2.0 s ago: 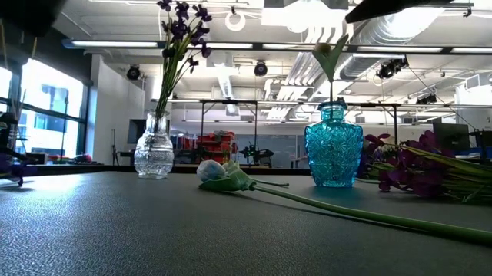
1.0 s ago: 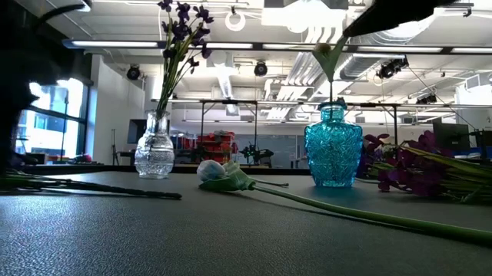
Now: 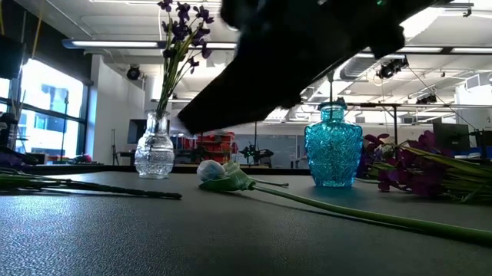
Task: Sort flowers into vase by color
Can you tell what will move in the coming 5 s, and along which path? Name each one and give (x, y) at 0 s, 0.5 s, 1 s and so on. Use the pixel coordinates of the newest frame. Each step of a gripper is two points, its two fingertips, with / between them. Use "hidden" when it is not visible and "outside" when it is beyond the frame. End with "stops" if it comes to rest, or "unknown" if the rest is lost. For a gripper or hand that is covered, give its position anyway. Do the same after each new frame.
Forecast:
dark purple flower bunch: (27, 179) (25, 176) (23, 180) (25, 178) (27, 179) (29, 179) (37, 179) (65, 176) (65, 176) (65, 176) (48, 179)
left gripper: outside outside (17, 172)/(32, 169) outside (6, 184)/(17, 178) outside outside (25, 179)/(35, 176) outside outside outside
right gripper: (191, 133)/(178, 117) (151, 190)/(144, 177) (148, 212)/(139, 200) (147, 207)/(139, 197) (152, 212)/(137, 200) (112, 156)/(102, 141) (149, 189)/(143, 179) (157, 192)/(148, 184) (319, 204)/(309, 195) (480, 216)/(469, 205) outside

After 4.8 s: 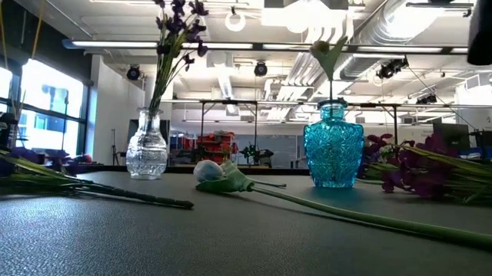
dark purple flower bunch: (48, 179) (48, 179) (48, 179) (48, 179) (48, 179) (47, 179) (45, 180) (41, 180) (29, 177) (23, 174) (25, 173)
left gripper: outside (8, 182)/(49, 176) (16, 180)/(60, 176) (28, 175)/(77, 176) (39, 171)/(92, 177) (35, 172)/(87, 180) (42, 177)/(91, 183) (55, 185)/(87, 185) (14, 191)/(22, 189) outside outside

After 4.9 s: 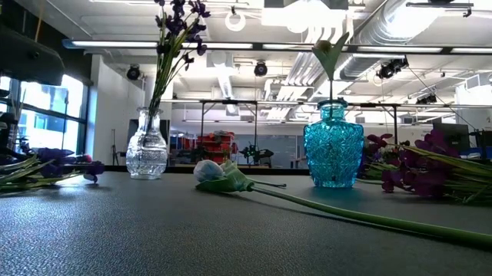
dark purple flower bunch: (23, 174) (31, 169) (38, 165) (60, 150) (85, 177) (85, 176) (94, 157) (120, 73) (140, 0) (116, 3) (96, 3)
blue and white tulip: (325, 206) (325, 206) (325, 206) (326, 206) (328, 206) (329, 206) (328, 206) (316, 208) (306, 209) stops
left gripper: outside outside outside outside outside outside outside outside (145, 16)/(144, 10) (127, 6)/(126, 2) outside

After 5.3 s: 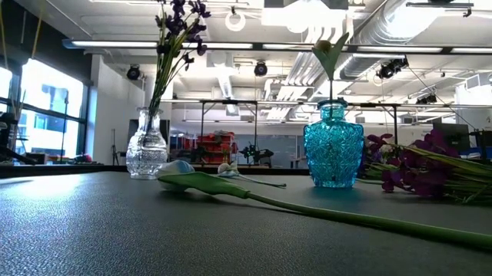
dark purple flower bunch: hidden (144, 2) (146, 6) (147, 11) (147, 24) (147, 40) (146, 55) (152, 50) (148, 63) (144, 69) (144, 69)
left gripper: outside (142, 18)/(141, 13) (146, 26)/(144, 22) (149, 35)/(148, 31) (151, 49)/(149, 45) (152, 64)/(151, 61) (154, 79)/(152, 76) (161, 71)/(160, 67) (160, 84)/(158, 81) (134, 87)/(132, 77) (134, 82)/(130, 67)

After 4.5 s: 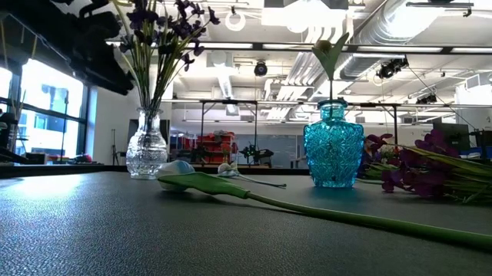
blue and white tulip: (306, 209) (306, 209) (306, 209) (306, 209) (306, 209) (301, 205) (314, 156) (318, 104) (320, 53) (320, 13) (314, 31)
left gripper: (134, 87)/(132, 77) (134, 82)/(130, 67) (134, 77)/(128, 57) (135, 71)/(126, 48) (143, 57)/(153, 46) (145, 58)/(155, 46) (146, 58)/(157, 45) (155, 61)/(167, 48) (166, 65)/(179, 53) (178, 61)/(190, 49) (181, 33)/(190, 21)
right gripper: outside outside outside (343, 84)/(332, 74) (250, 147)/(227, 138) (241, 202)/(234, 196) (291, 160)/(284, 153) outside outside outside (303, 13)/(297, 2)

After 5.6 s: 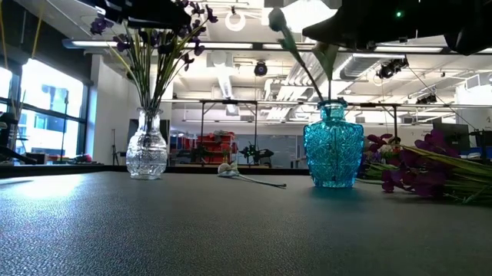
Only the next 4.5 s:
magenta flower bunch: (460, 172) (460, 172) (460, 172) (460, 172) (460, 172) (421, 110) (373, 32) (248, 4) (235, 3) (234, 3)
left gripper: (183, 27)/(191, 19) (183, 28)/(191, 21) (183, 33)/(191, 27) (175, 41)/(184, 35) (172, 49)/(180, 36) outside outside outside outside outside
right gripper: (307, 37)/(302, 31) (320, 21)/(314, 16) outside outside outside outside (406, 84)/(392, 73) outside outside outside

